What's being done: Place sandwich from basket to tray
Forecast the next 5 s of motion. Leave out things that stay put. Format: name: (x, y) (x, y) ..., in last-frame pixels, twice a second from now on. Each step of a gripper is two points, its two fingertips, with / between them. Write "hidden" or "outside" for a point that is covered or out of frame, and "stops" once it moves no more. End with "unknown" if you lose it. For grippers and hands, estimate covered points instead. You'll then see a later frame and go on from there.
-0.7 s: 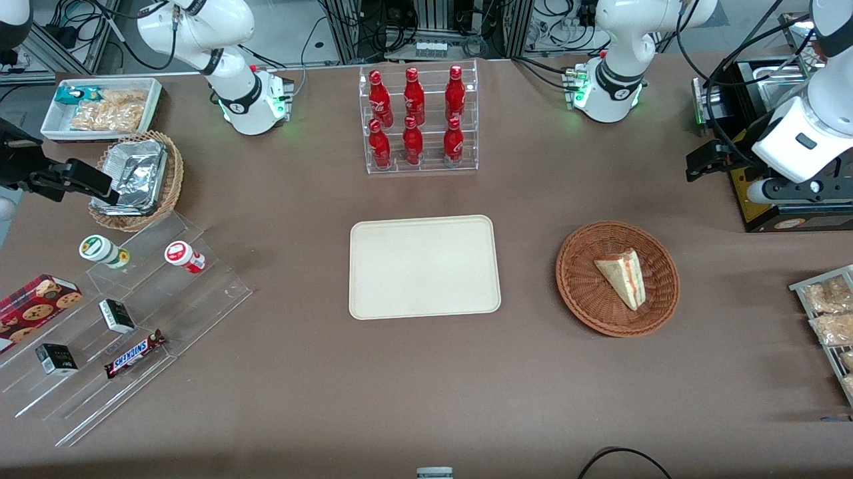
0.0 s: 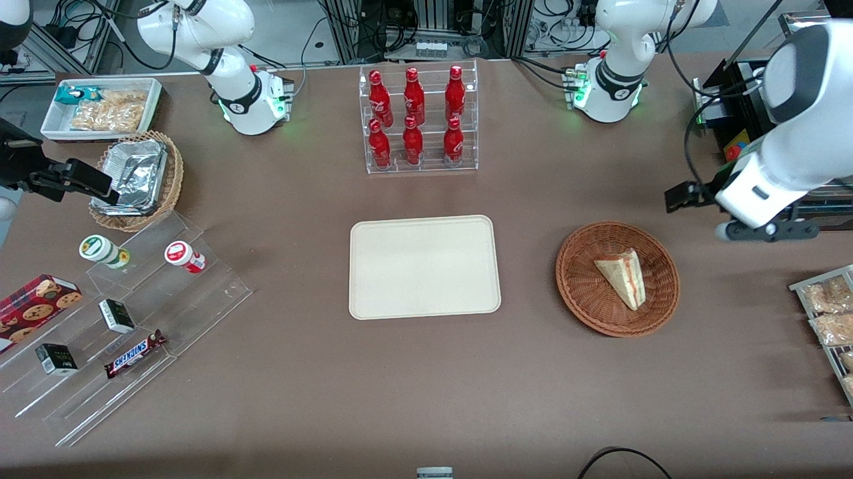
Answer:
wrapped triangular sandwich: (622, 278) (622, 278) (622, 278) (622, 278) (622, 278) (624, 276) (626, 273) (629, 270) (580, 271) (513, 273) (454, 273)
gripper: (670, 208)/(719, 206) (639, 234)/(681, 233) (630, 244)/(668, 237) (628, 266)/(655, 244) (626, 269)/(649, 244) (612, 274)/(636, 252) (611, 275)/(633, 257) (623, 264)/(632, 257) (586, 251)/(592, 249) (506, 256)/(512, 255) (447, 257)/(452, 256)

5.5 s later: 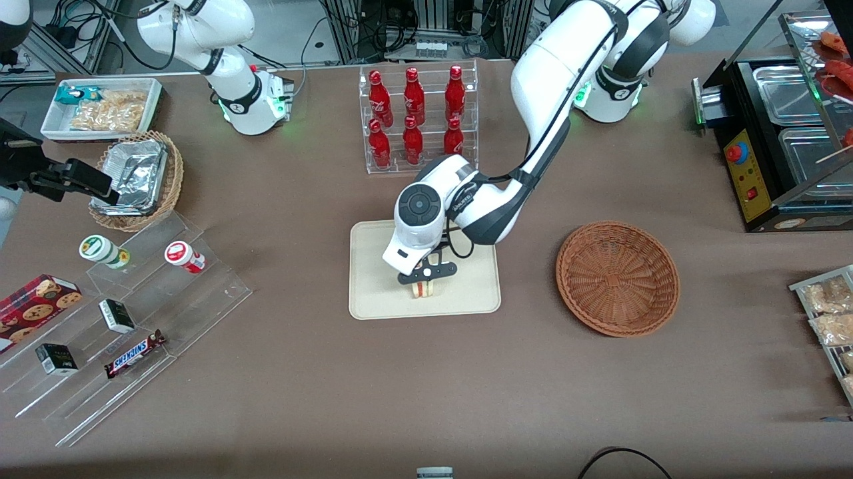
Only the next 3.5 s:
gripper: (418, 255)/(423, 254) (415, 253)/(421, 252) (402, 257)/(429, 252) (412, 254)/(451, 245) (470, 260)/(511, 249) (542, 247)/(586, 239) (599, 216)/(647, 212) (663, 184)/(716, 185)

